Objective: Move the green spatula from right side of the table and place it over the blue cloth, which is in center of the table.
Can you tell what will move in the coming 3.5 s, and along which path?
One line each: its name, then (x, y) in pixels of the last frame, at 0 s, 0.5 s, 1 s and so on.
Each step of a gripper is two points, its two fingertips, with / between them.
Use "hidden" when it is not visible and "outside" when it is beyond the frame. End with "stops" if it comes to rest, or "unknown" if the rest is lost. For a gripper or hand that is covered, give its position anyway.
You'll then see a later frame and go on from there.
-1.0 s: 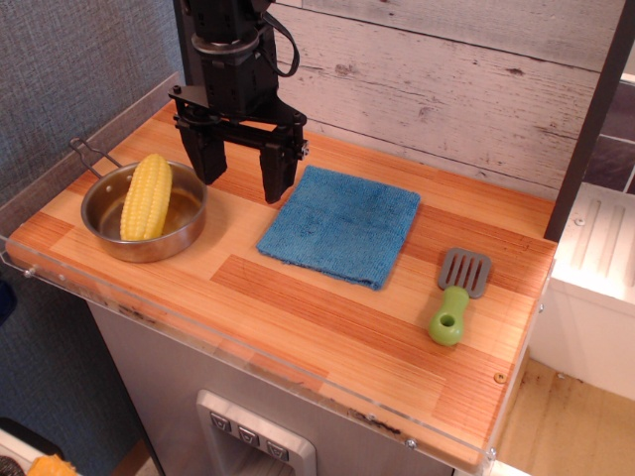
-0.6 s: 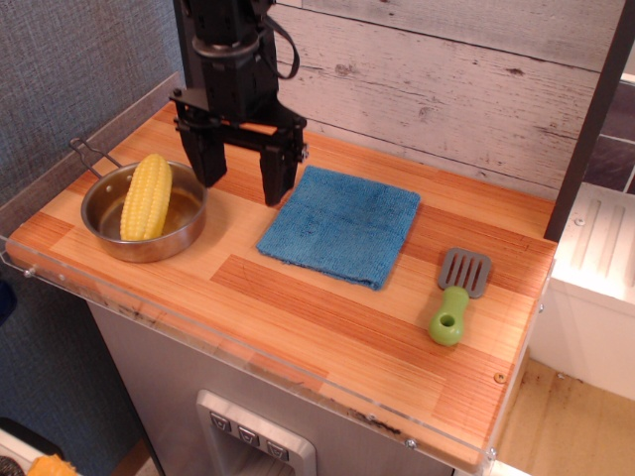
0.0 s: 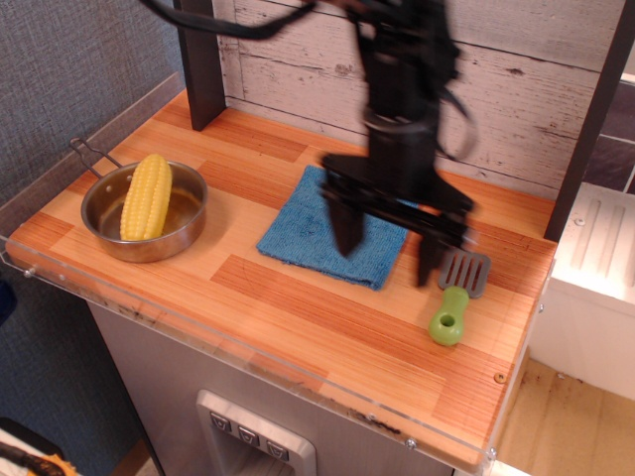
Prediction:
spatula with green handle and gray blade: (458, 296) (455, 293) (438, 278) (412, 269) (327, 174) (330, 192) (337, 207) (345, 223)
black robot gripper: (346, 256)/(422, 287) (397, 305)/(469, 339) (392, 308)/(441, 330) (372, 307)/(411, 323) (288, 209)/(324, 220) (283, 221)/(321, 231) (264, 207)/(313, 223) (245, 193)/(305, 214)

